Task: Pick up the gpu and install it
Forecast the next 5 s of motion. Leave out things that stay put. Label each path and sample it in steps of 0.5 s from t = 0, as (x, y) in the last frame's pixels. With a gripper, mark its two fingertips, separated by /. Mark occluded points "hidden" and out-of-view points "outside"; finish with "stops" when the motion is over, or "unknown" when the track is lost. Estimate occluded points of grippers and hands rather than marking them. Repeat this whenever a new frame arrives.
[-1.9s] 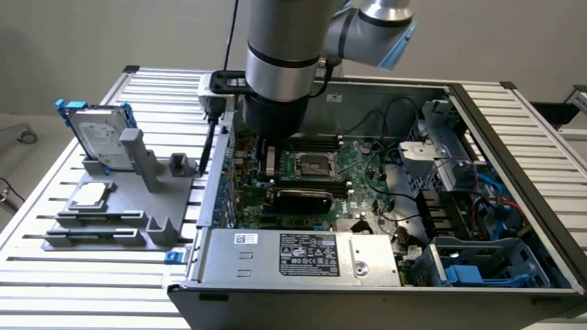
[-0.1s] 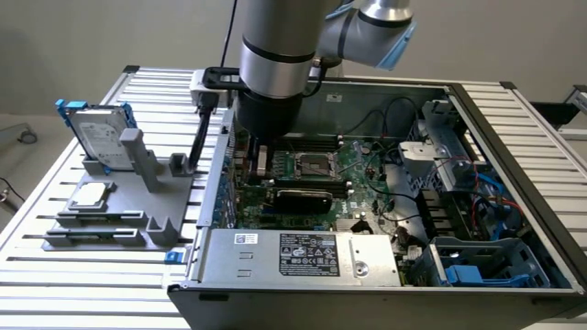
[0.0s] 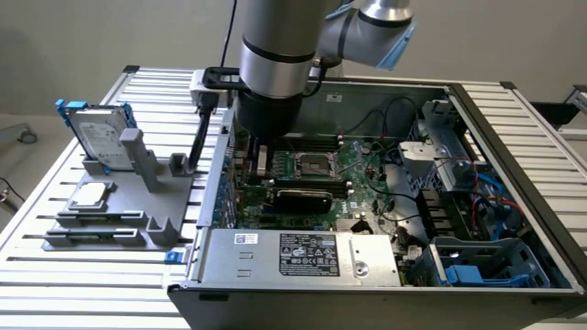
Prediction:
gripper: (254, 181)/(254, 181) (251, 181)/(251, 181) (248, 180)/(248, 180) (245, 179)/(245, 180) (243, 179)/(243, 179) stops

